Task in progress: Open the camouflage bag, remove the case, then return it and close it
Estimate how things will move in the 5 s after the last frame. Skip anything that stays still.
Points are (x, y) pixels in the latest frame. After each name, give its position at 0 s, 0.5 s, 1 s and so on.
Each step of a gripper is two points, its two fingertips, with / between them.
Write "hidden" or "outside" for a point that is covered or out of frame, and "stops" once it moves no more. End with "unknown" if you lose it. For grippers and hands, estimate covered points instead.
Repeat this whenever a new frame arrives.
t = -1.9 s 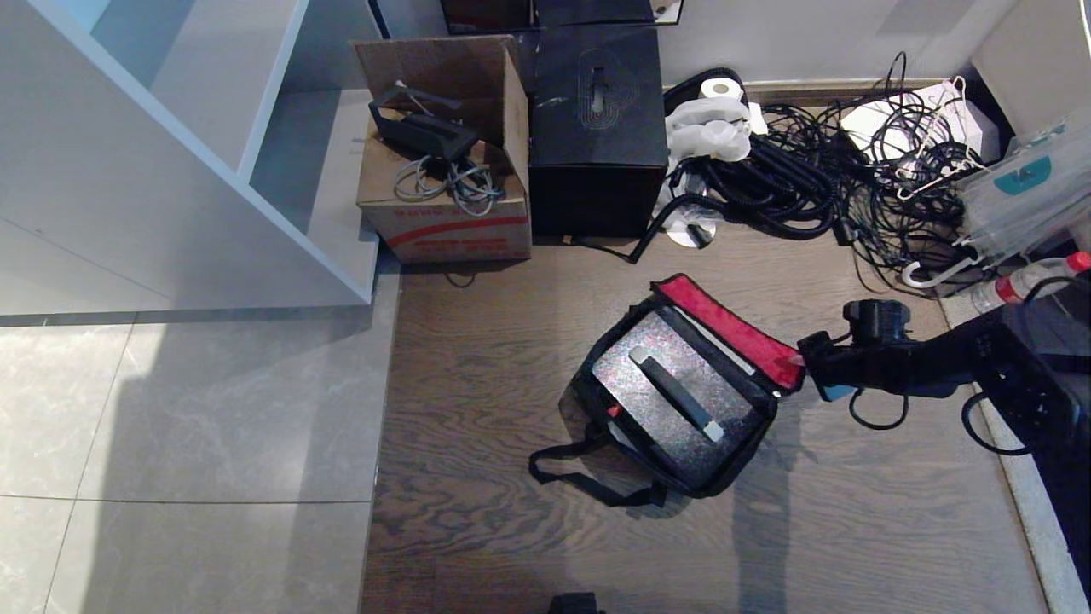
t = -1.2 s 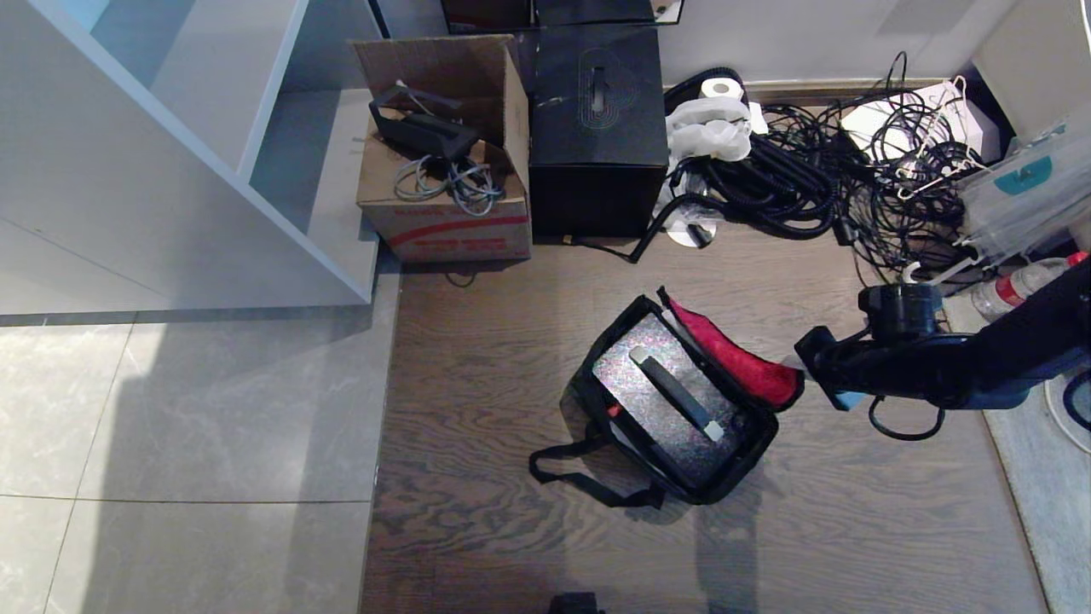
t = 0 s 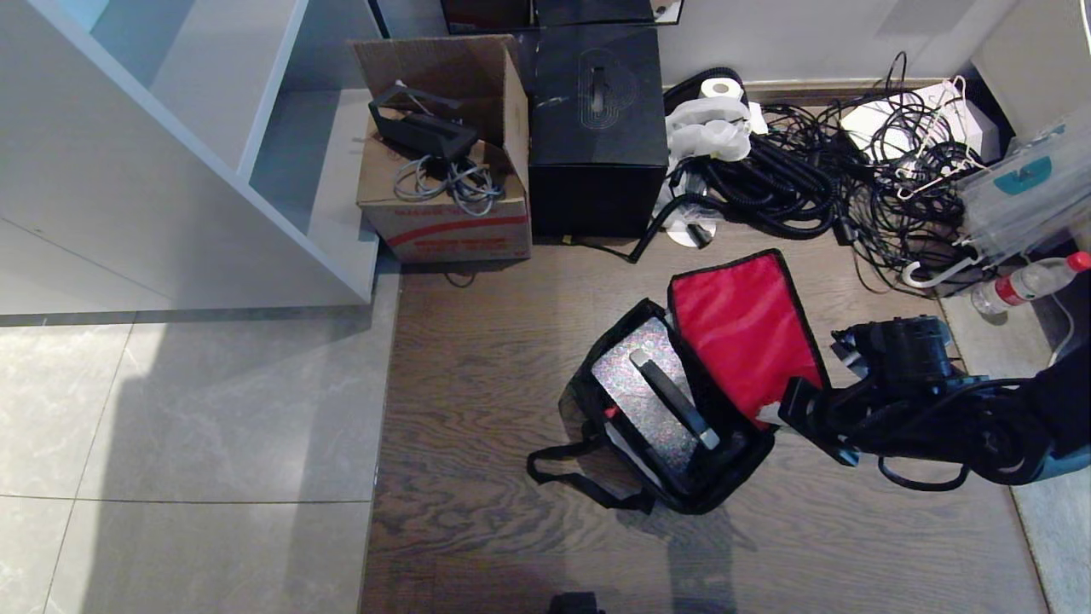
camouflage bag: (692, 382) (684, 388) (676, 394) (668, 399) stops
robot's right gripper: (758, 421)/(764, 425) (718, 408)/(751, 435) (694, 453)/(744, 493) (706, 405)/(756, 450) (734, 347)/(762, 374) (724, 343)/(725, 344) (710, 320)/(711, 321) (701, 358)/(702, 359) (694, 384)/(695, 385) (752, 406)/(753, 406) (953, 485)/(955, 485)

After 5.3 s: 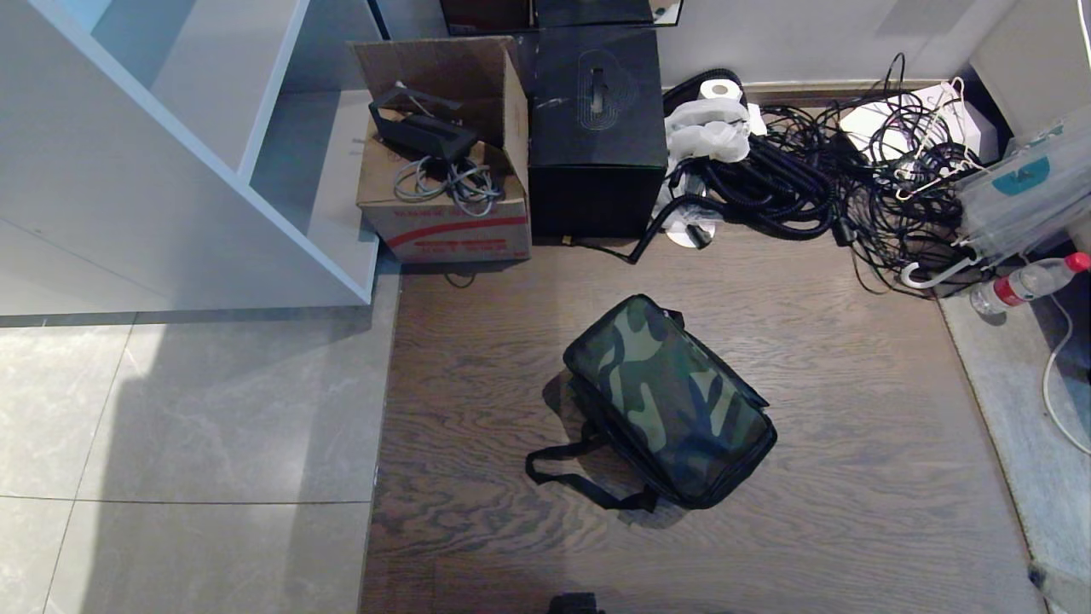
camouflage bag: (665, 403) (665, 403) (665, 403) (665, 403) (665, 403) (665, 403) (665, 403) (662, 411) (657, 432) (653, 456) (649, 479)
robot's right gripper: (1025, 569)/(1027, 569) outside outside outside outside stops

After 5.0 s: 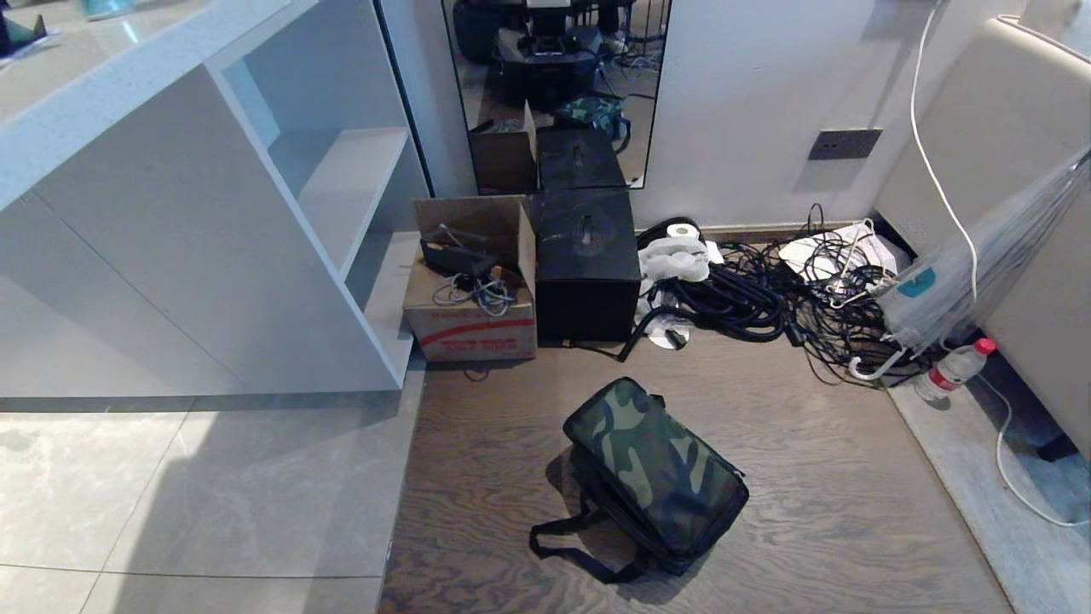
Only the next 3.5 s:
camouflage bag: (649, 479) (649, 501) (648, 524) (648, 547) (648, 564) stops

